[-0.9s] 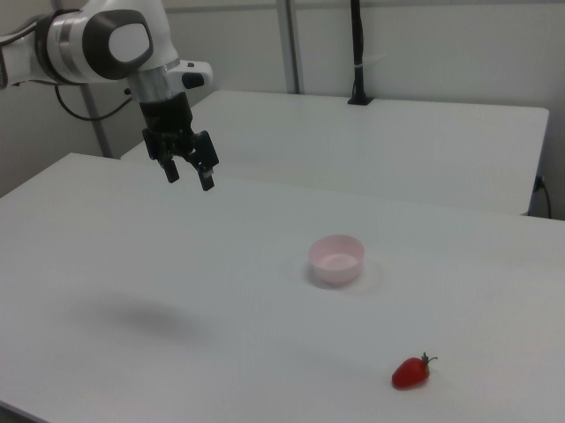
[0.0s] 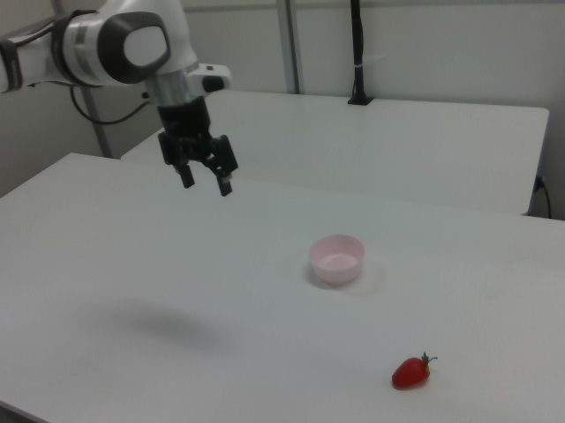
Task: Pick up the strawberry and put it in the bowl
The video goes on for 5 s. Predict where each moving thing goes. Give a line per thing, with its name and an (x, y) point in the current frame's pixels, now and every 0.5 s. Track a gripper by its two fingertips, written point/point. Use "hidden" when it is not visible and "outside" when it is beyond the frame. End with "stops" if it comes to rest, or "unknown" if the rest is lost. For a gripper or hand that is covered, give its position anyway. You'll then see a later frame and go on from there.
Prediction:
red strawberry: (411, 373) (411, 373) (411, 373) (410, 365) (406, 344) (402, 323) (375, 283) (346, 249) (340, 247) (334, 253) (328, 261)
gripper: (229, 194)/(195, 187) (325, 249)/(293, 230) (391, 333)/(361, 304) (415, 374)/(387, 344) (420, 380)/(395, 355) (421, 358)/(407, 344) (386, 284)/(375, 271) (352, 245)/(343, 233) (350, 254)/(341, 242) (341, 238)/(321, 215) (272, 205)/(247, 190)

